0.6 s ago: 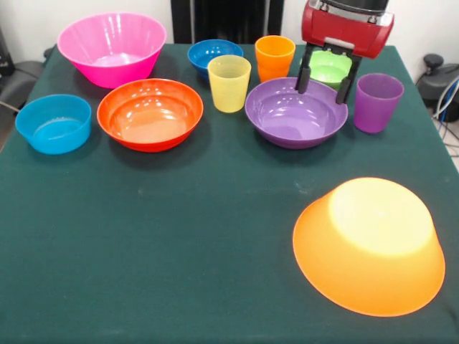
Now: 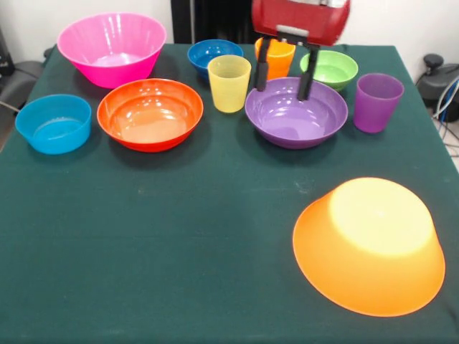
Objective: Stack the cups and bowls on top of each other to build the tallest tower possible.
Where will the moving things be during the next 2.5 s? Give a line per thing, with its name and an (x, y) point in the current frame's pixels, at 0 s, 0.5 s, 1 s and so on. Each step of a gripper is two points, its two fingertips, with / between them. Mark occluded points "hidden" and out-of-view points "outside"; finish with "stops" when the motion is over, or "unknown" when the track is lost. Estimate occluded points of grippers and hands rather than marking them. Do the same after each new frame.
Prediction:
robot gripper: (260, 90)/(303, 100) (255, 89)/(298, 97) (262, 97)/(305, 106) (271, 111)/(311, 120) (278, 120)/(316, 129) (275, 123)/(313, 131)

